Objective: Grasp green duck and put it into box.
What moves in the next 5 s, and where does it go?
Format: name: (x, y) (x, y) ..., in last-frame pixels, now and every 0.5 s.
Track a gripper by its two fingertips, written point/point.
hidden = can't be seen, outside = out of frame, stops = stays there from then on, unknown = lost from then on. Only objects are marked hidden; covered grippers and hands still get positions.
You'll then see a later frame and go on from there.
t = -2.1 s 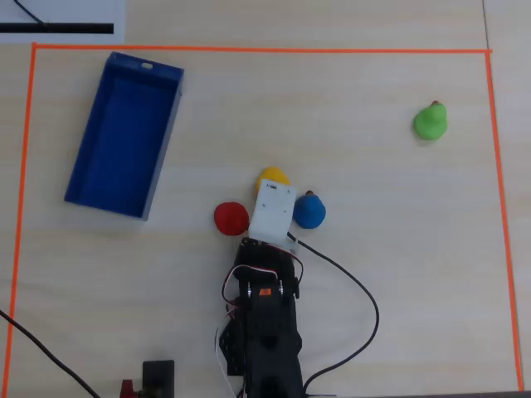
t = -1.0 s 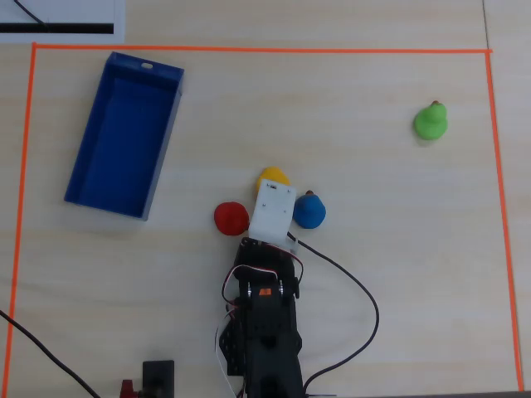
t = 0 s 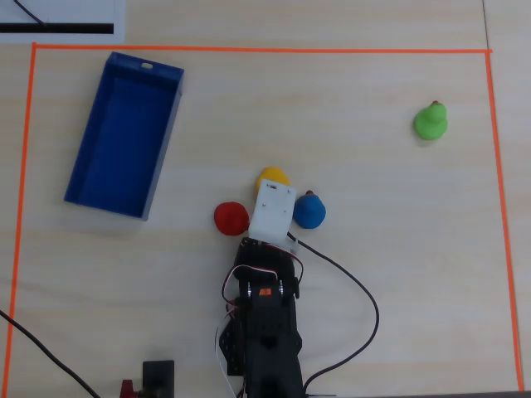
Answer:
gripper: (260, 244)/(257, 243) (260, 244)/(257, 243) (260, 244)/(257, 243) (260, 244)/(257, 243) (260, 244)/(257, 243) (262, 244)/(260, 244) (263, 224)/(263, 224) (285, 166)/(282, 165) (469, 91)/(469, 91) (489, 67)/(465, 44) (485, 85)/(459, 60)

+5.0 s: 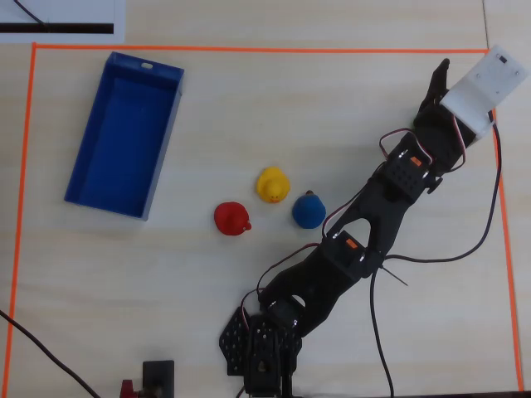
green duck: hidden (431, 121) hidden hidden hidden hidden hidden (94, 185) (97, 181) (104, 174) (104, 174)
gripper: (485, 85)/(459, 60) (473, 100)/(448, 77) (457, 116)/(433, 94) (451, 128)/(429, 106) (451, 121)/(446, 117) (437, 109)/(434, 104) (214, 139)/(209, 135) (112, 150)/(101, 145) (164, 131)/(147, 123) (255, 171)/(255, 171) (261, 218)/(261, 218)

